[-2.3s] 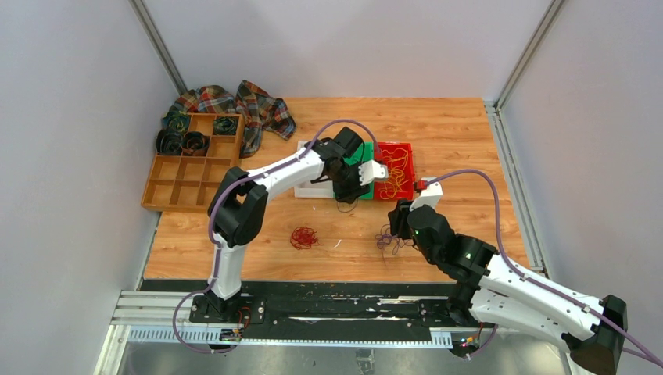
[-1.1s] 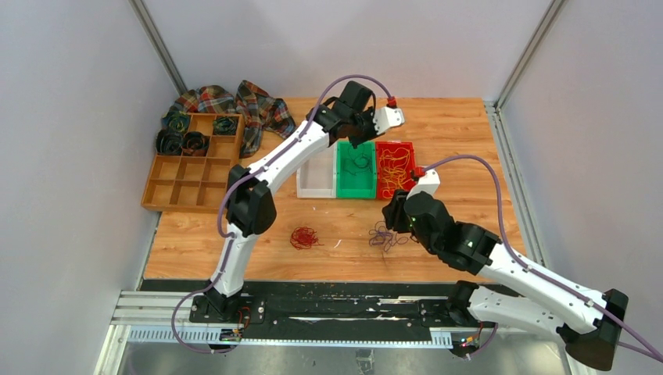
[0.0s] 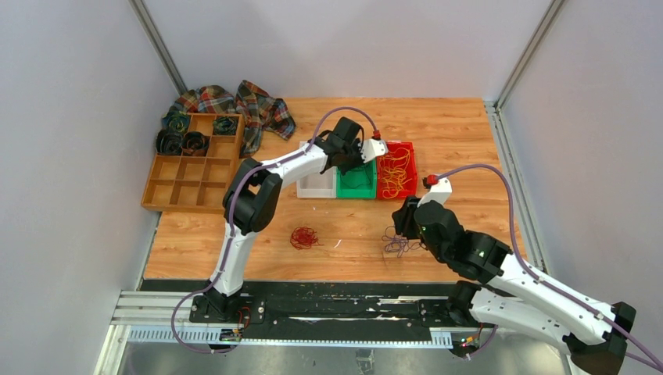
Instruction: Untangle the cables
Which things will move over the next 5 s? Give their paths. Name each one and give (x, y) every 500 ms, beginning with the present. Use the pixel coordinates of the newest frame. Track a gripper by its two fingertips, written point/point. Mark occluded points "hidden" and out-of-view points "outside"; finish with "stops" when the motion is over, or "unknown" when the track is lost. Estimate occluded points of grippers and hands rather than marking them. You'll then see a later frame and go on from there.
purple cable: (398, 243) (398, 241) (377, 218) (355, 208) (353, 203) (350, 196) (341, 185) (328, 178) (319, 171) (318, 172) (315, 182)
purple cable: (398, 243) (398, 241) (377, 218) (355, 209) (353, 206) (350, 201) (340, 193) (327, 184) (318, 176) (318, 177) (317, 190)
robot's left gripper: (353, 165)/(353, 165) (358, 136)/(367, 160) (341, 162)/(347, 189) (337, 178)/(344, 200) (346, 180)/(347, 185) (342, 175)/(342, 175) (331, 170)/(331, 170) (319, 147)/(319, 147) (317, 147)/(317, 147) (317, 150)/(317, 150) (319, 155)/(319, 155)
robot's right gripper: (395, 213)/(405, 213) (393, 209)/(403, 210) (377, 187)/(384, 187) (353, 164)/(358, 164) (351, 164)/(355, 165) (368, 161)/(373, 162) (379, 171)/(398, 168) (387, 189)/(408, 182) (336, 168)/(353, 152) (351, 145)/(367, 130) (320, 156)/(328, 141)

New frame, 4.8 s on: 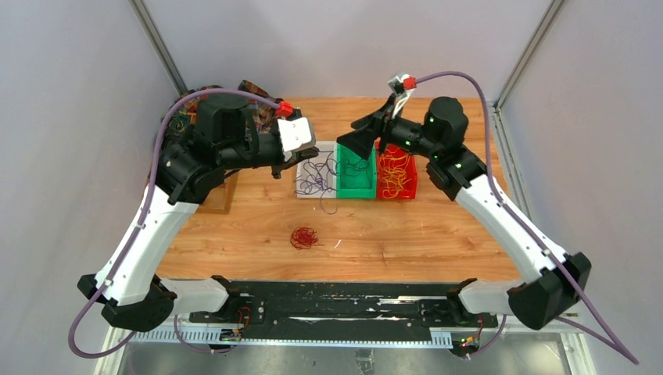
purple cable: (316, 176) (314, 190) (313, 190) (313, 189) (316, 187) (313, 197) (312, 197) (310, 194) stops
purple cable: (317, 182) (317, 199) (316, 198) (315, 197) (321, 194) (316, 204) (314, 205) (312, 202) (310, 199) (309, 197) (320, 205)
robot's left gripper: (319, 153)/(319, 153) (319, 156)/(319, 156) (320, 154)/(320, 154) (310, 157)/(310, 157) (309, 165)/(309, 165) (309, 167)/(309, 167) (308, 170)/(308, 170) (310, 175)/(310, 175) (311, 173)/(311, 173) (307, 165)/(307, 165) (310, 158)/(310, 158)
robot's right gripper: (337, 139)/(349, 126) (316, 171)/(319, 151) (301, 174)/(305, 157) (341, 168)/(347, 152) (334, 153)/(343, 141) (310, 179)/(314, 162) (317, 178)/(321, 161) (301, 184)/(302, 164) (291, 191)/(291, 175) (290, 188)/(293, 179) (300, 199)/(305, 193)

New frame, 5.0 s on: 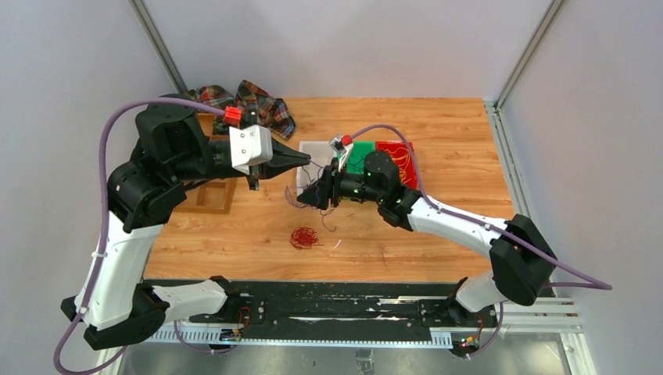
purple cable: (309, 190) (318, 185) (317, 166) (304, 133) (295, 121) (308, 114) (346, 124) (351, 142) (355, 155) (356, 168) (356, 174)
purple cable: (318, 204) (335, 209) (341, 220) (345, 230) (347, 246) (349, 257) stops
robot's left gripper: (311, 160)/(311, 160) (307, 141)/(307, 141) (297, 105)/(297, 105) (256, 45)/(256, 45) (207, 1)/(207, 1) (304, 66)/(304, 66) (343, 92)/(343, 92) (356, 105)/(356, 105) (358, 112)/(358, 112) (361, 145)/(361, 145) (360, 157)/(360, 157)
robot's right gripper: (297, 197)/(303, 191) (312, 206)/(319, 202) (325, 223)/(333, 220) (330, 227)/(339, 225) (335, 224)/(345, 222) (365, 185)/(375, 185) (403, 184)/(413, 187) (407, 185)/(417, 188) (408, 189)/(416, 191) (410, 189)/(418, 192) (416, 191)/(424, 194)

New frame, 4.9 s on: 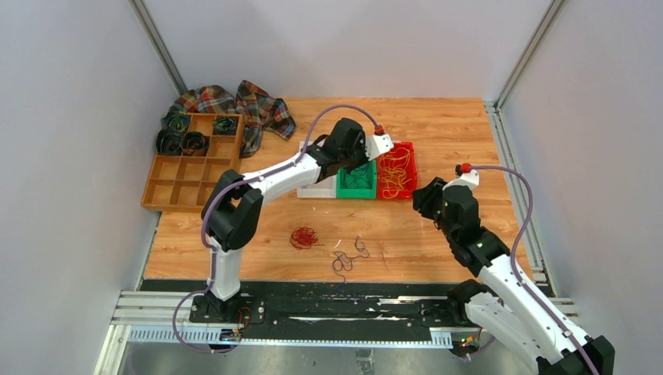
red cable bundle: (304, 238) (304, 238) (304, 238) (304, 238) (304, 238) (304, 238) (304, 238) (304, 238) (304, 238) (301, 231) (298, 220)
purple cable: (349, 257) (349, 257) (349, 257) (349, 257) (352, 251) (355, 210) (357, 168) stops
robot's left gripper: (360, 157)/(360, 157) (350, 156)/(352, 162) (345, 136)/(354, 163) (310, 117)/(324, 148) (269, 116)/(292, 144) (249, 142)/(274, 163) (248, 162)/(270, 187) (259, 184)/(276, 210) (268, 190)/(282, 216) stops
robot's right gripper: (415, 191)/(424, 194) (397, 197)/(414, 200) (345, 245)/(365, 235) (341, 261)/(350, 254) (345, 242)/(345, 242) (361, 158)/(362, 158) (360, 138)/(361, 137) (357, 154)/(367, 152) (326, 213)/(338, 204) (317, 246)/(321, 242) (316, 227)/(316, 227)

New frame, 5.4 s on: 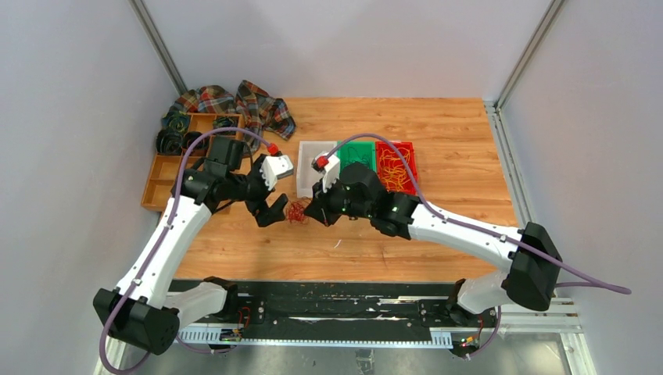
red cable bundle: (296, 212) (298, 200) (300, 202) (304, 204) (301, 206) (299, 204) (291, 195) (287, 185) (292, 192) (289, 198) (287, 204)
robot's left gripper: (273, 190)/(286, 217) (278, 193)/(287, 218) (283, 204)/(283, 205) (279, 197)/(285, 221) (286, 203)/(288, 223) (290, 208)/(290, 214) (279, 188)/(279, 188) (279, 183)/(279, 183) (285, 186)/(285, 186) (286, 191)/(286, 191) (291, 195)/(291, 195)
robot's right gripper: (304, 211)/(305, 211) (295, 200)/(295, 200) (300, 200)/(300, 200) (304, 201)/(305, 201) (301, 201)/(302, 201) (300, 200)/(300, 199) (308, 199)/(309, 198) (314, 193)/(333, 178) (288, 192)/(307, 173) (287, 185)/(306, 167) (280, 182)/(300, 164)

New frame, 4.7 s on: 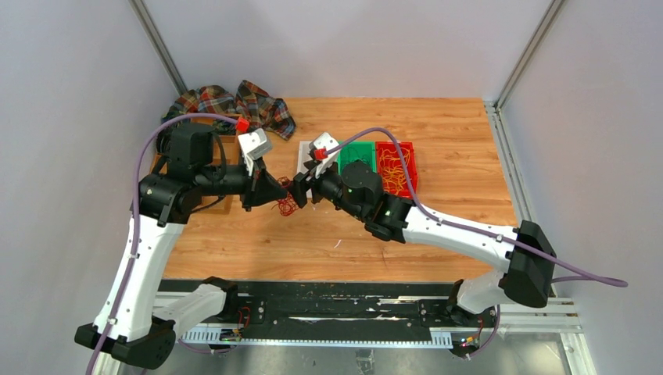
red cable bundle: (287, 199) (288, 210) (290, 214) (293, 214) (288, 215) (293, 219) (309, 221) (319, 216) (323, 216) (303, 218) (270, 167)
robot's left gripper: (288, 194)/(288, 194) (290, 191)/(290, 191) (284, 182)/(284, 182) (285, 187)/(285, 187) (290, 184)/(290, 184) (297, 173)/(297, 173) (292, 167)/(292, 167) (274, 133)/(274, 133) (245, 95)/(245, 95) (272, 139)/(272, 139) (273, 140)/(273, 140)
robot's right gripper: (283, 182)/(302, 164) (280, 192)/(299, 175) (298, 197)/(317, 180) (294, 185)/(314, 164) (280, 187)/(299, 166) (277, 195)/(295, 179) (299, 202)/(318, 191) (313, 209)/(333, 199) (320, 208)/(340, 199) (312, 200)/(331, 188) (299, 202)/(315, 188)

